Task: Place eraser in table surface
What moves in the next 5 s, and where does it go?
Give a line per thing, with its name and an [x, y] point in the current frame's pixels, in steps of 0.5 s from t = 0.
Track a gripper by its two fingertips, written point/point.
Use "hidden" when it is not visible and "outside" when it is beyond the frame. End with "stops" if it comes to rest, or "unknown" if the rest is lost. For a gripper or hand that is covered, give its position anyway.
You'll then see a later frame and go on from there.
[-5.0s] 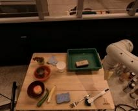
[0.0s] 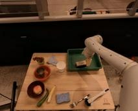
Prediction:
whiteboard eraser: [82, 64] [82, 64] [82, 64] [82, 64] [82, 64] [82, 64] [82, 64] [82, 64] [82, 64] [84, 63] [85, 62]
robot's right gripper: [88, 66]/[83, 55] [87, 66]/[83, 55] [87, 66]/[82, 55] [88, 66]/[83, 55] [89, 66]/[83, 56] [89, 66]/[83, 56] [87, 67]/[81, 57] [85, 69]/[79, 59] [83, 68]/[80, 63] [83, 64]/[83, 64] [85, 62]/[84, 61]

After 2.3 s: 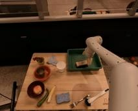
whiteboard eraser: [82, 64] [82, 64] [82, 64] [82, 64] [83, 63] [84, 62] [85, 62] [84, 63] [84, 64] [84, 65] [83, 66]
robot's right gripper: [89, 66]/[83, 56] [89, 67]/[83, 56] [86, 68]/[79, 58] [84, 68]/[79, 61] [83, 66]/[82, 64] [84, 63]/[84, 62] [85, 61]/[85, 60] [86, 60]/[85, 59] [85, 61]/[85, 60] [85, 62]/[85, 62] [85, 64]/[84, 63]

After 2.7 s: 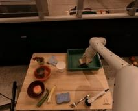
whiteboard eraser: [85, 62] [85, 63] [84, 64] [84, 65] [83, 66] [83, 67] [83, 68] [82, 69] [82, 70] [82, 71] [81, 71]
robot's right gripper: [85, 62]/[84, 61] [85, 60]/[85, 59] [85, 61]/[84, 60] [85, 62]/[84, 61] [85, 63]/[84, 62] [85, 64]/[84, 63] [84, 65]/[84, 65] [84, 66]/[83, 66] [83, 67]/[83, 67] [83, 68]/[82, 68] [82, 70]/[81, 70]

